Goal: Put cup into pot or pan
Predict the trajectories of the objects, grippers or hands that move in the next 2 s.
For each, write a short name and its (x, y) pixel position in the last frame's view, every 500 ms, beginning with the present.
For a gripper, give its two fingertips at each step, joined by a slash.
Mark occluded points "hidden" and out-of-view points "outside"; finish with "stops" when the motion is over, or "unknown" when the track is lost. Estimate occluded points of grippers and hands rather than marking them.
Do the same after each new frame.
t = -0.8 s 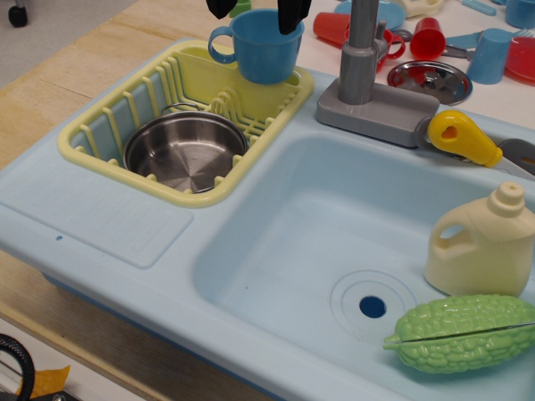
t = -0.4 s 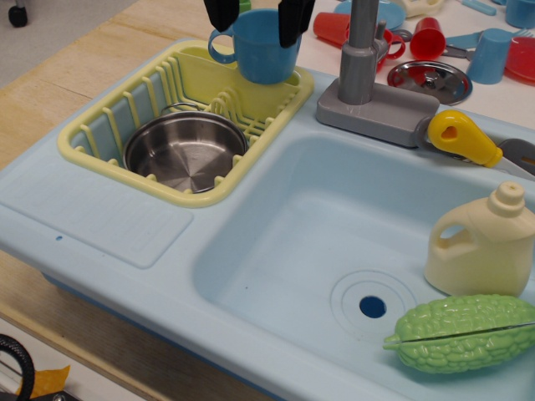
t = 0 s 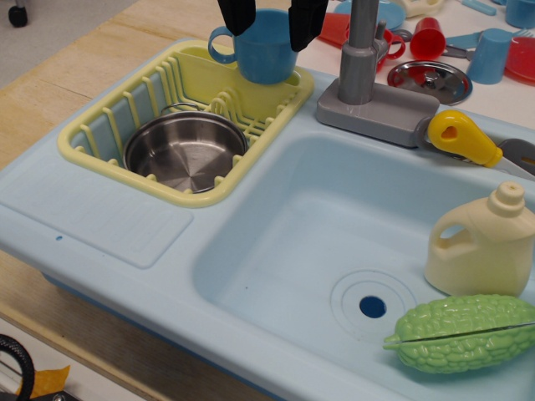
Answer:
blue cup with handle: (262, 46) (262, 46) (262, 46) (226, 58) (162, 79)
black gripper: (235, 36)/(298, 52) (249, 49)/(305, 63) (263, 67)/(296, 77) (246, 75)/(262, 81) (191, 95)/(205, 100)

